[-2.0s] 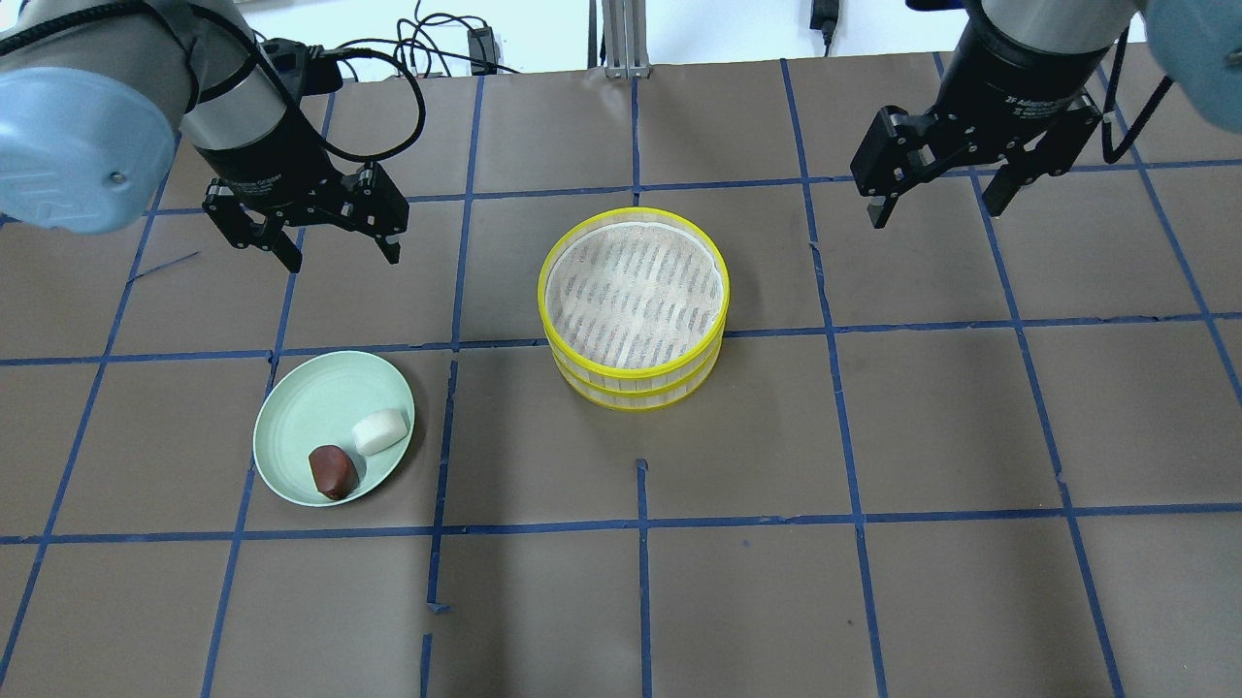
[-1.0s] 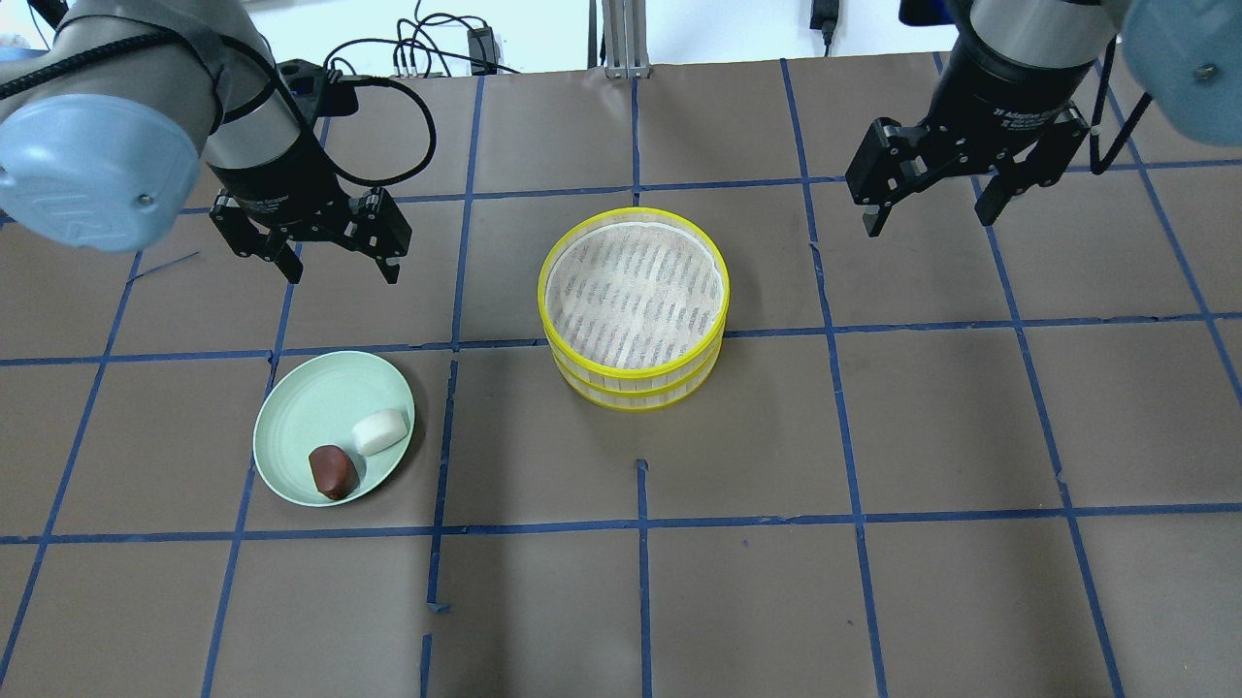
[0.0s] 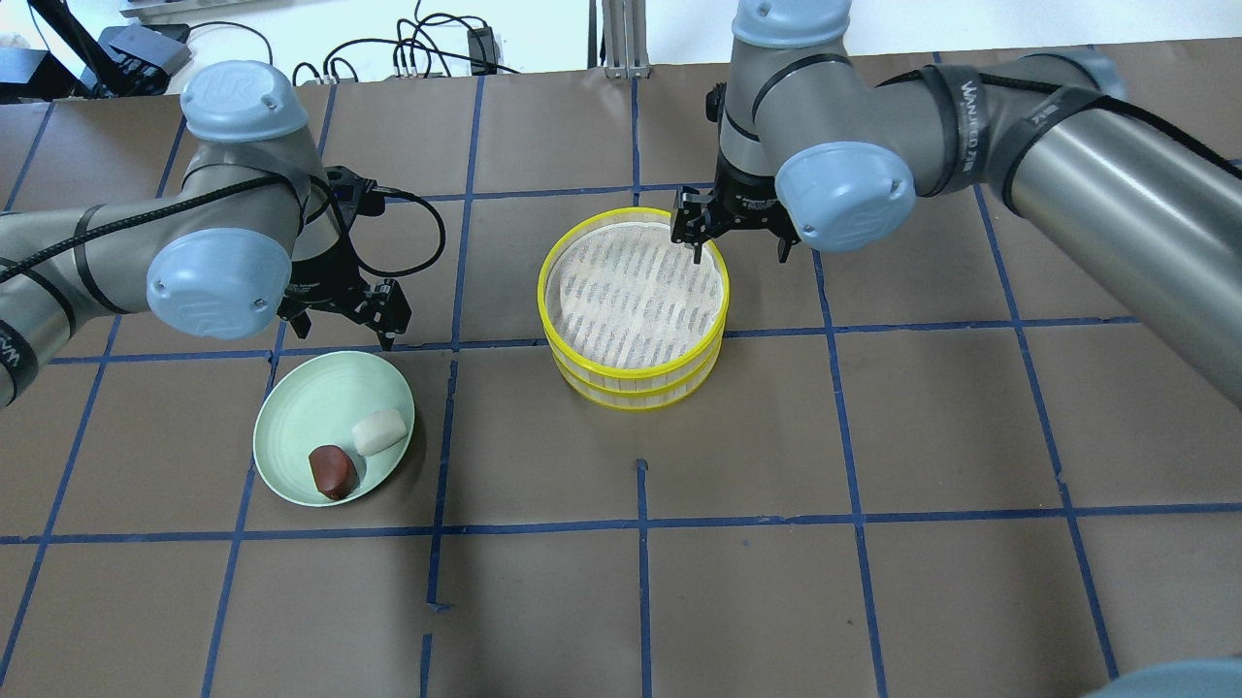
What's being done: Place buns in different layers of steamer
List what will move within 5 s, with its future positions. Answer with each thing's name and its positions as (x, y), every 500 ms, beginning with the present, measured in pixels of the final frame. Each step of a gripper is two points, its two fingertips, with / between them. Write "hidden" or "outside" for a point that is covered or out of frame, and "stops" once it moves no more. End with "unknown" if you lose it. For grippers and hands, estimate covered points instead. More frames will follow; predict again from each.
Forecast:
yellow-rimmed steamer layer: (633, 297) (633, 297) (630, 297) (678, 284) (745, 267) (845, 239) (910, 223) (986, 230) stops
white bun: (378, 430) (378, 430) (378, 430) (375, 430) (370, 430) (367, 430) (367, 430) (367, 430) (367, 430) (365, 430) (364, 383)
robot's left gripper: (308, 333)/(385, 345) (312, 353)/(387, 364) (328, 383)/(398, 395) (343, 405)/(406, 415) (368, 404)/(377, 406) (352, 413)/(384, 416) (328, 422)/(400, 429) (327, 428)/(399, 436) (325, 436)/(384, 444) (351, 436)/(354, 436) (344, 376)/(347, 376)
robot's right gripper: (690, 269)/(764, 269) (698, 288)/(752, 288) (721, 292)/(728, 292) (738, 289)/(745, 289) (838, 252)/(846, 252) (963, 211)/(972, 210) (1083, 201)/(1094, 200) (1124, 211)/(1135, 211) stops

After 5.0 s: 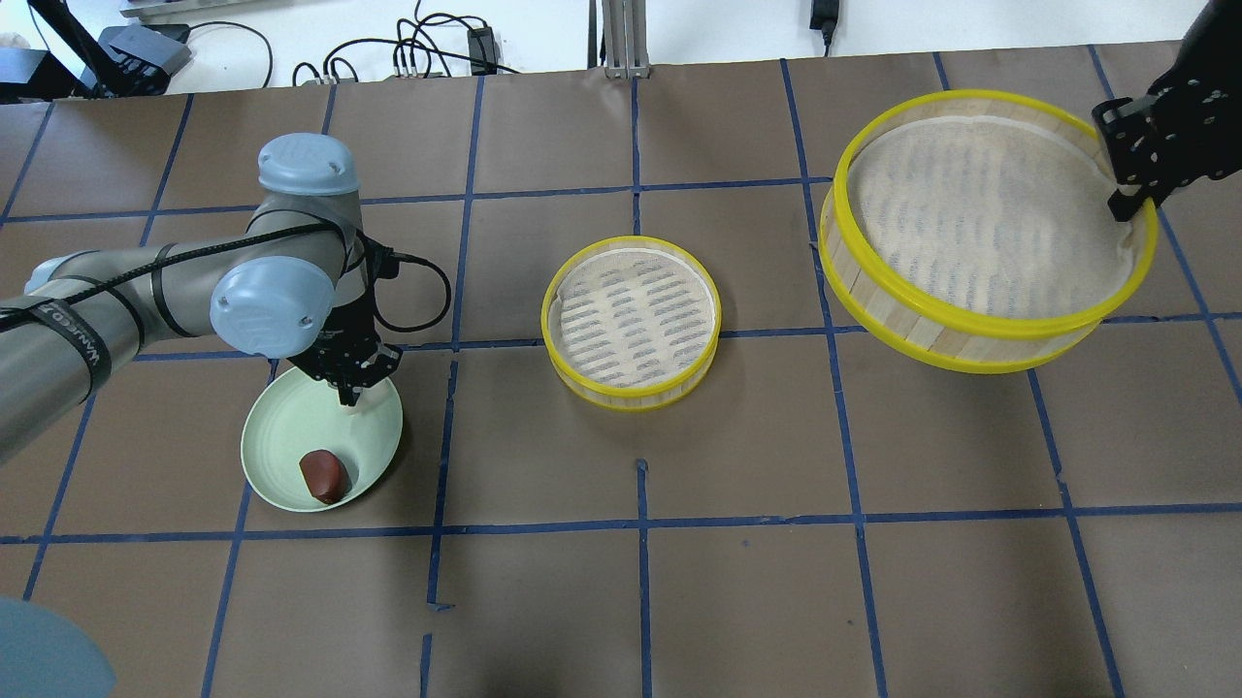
yellow-rimmed steamer layer: (988, 231) (988, 232) (987, 235) (986, 235) (981, 232) (968, 226) (802, 219) (669, 259) (649, 271) (640, 282) (631, 293)
white bun: (363, 390) (378, 319) (470, 272) (575, 295) (649, 313) (657, 321) (654, 320) hidden hidden hidden hidden
robot's left gripper: (346, 381)/(348, 381) (351, 315)/(353, 316) (497, 255)/(499, 255) (609, 287)/(611, 287) (594, 306)/(642, 302) (458, 281)/(533, 282) (326, 370)/(401, 378) (272, 434)/(344, 440) (279, 451)/(349, 455) (288, 460)/(351, 463) (309, 466)/(338, 467)
robot's right gripper: (1119, 211)/(1130, 211) (1119, 212)/(1130, 212) (1118, 214)/(1130, 214) (1119, 216)/(1130, 215) (1117, 215)/(1129, 215) (1103, 212)/(1114, 212) (912, 210)/(921, 210) (761, 250)/(768, 251) (737, 272)/(744, 272) (726, 287)/(733, 287) (722, 289)/(729, 289)

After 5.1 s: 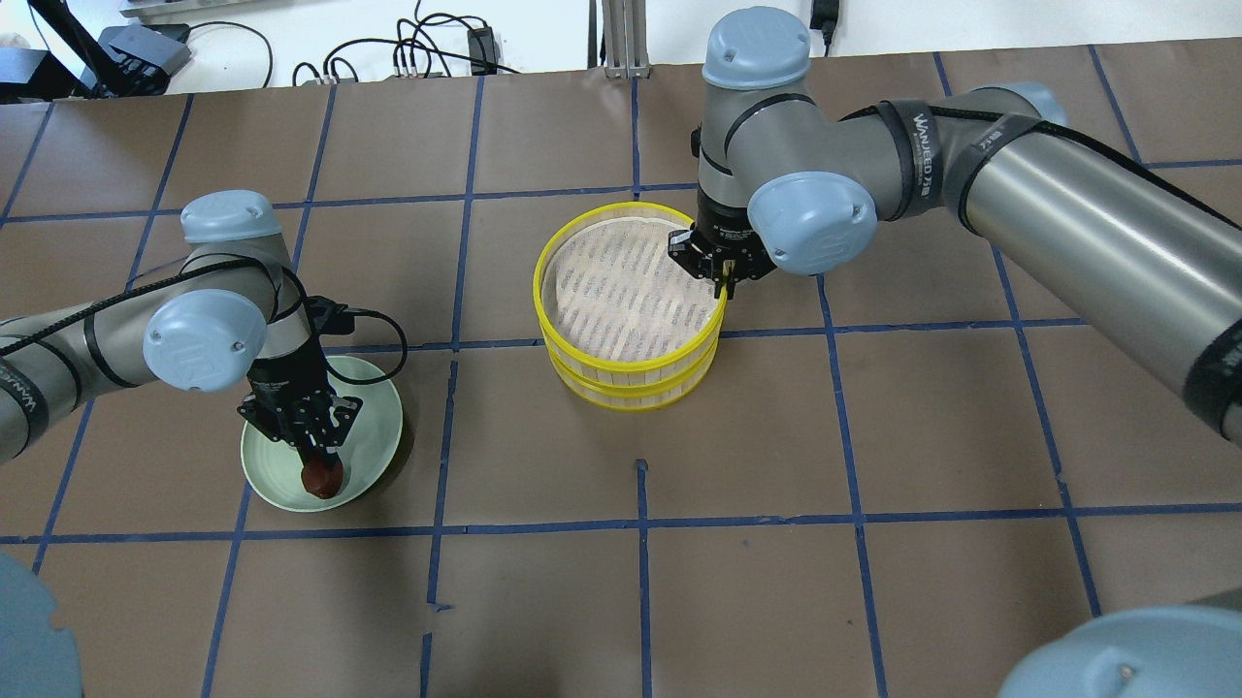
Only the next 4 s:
brown bun: (322, 473) (352, 398) (382, 322) (474, 277) (582, 257) (595, 264) (561, 273) stops
robot's left gripper: (312, 461)/(333, 462) (313, 356)/(322, 356) (385, 292)/(392, 291) (496, 257)/(502, 254) (594, 247)/(601, 242) (594, 257)/(644, 222) (551, 242)/(623, 218) (413, 232)/(492, 232) (283, 232)/(374, 252)
robot's right gripper: (722, 289)/(729, 289) (722, 293)/(729, 293) (716, 300)/(738, 301) (731, 257)/(805, 258) (841, 203)/(941, 203) (876, 196)/(988, 191) stops

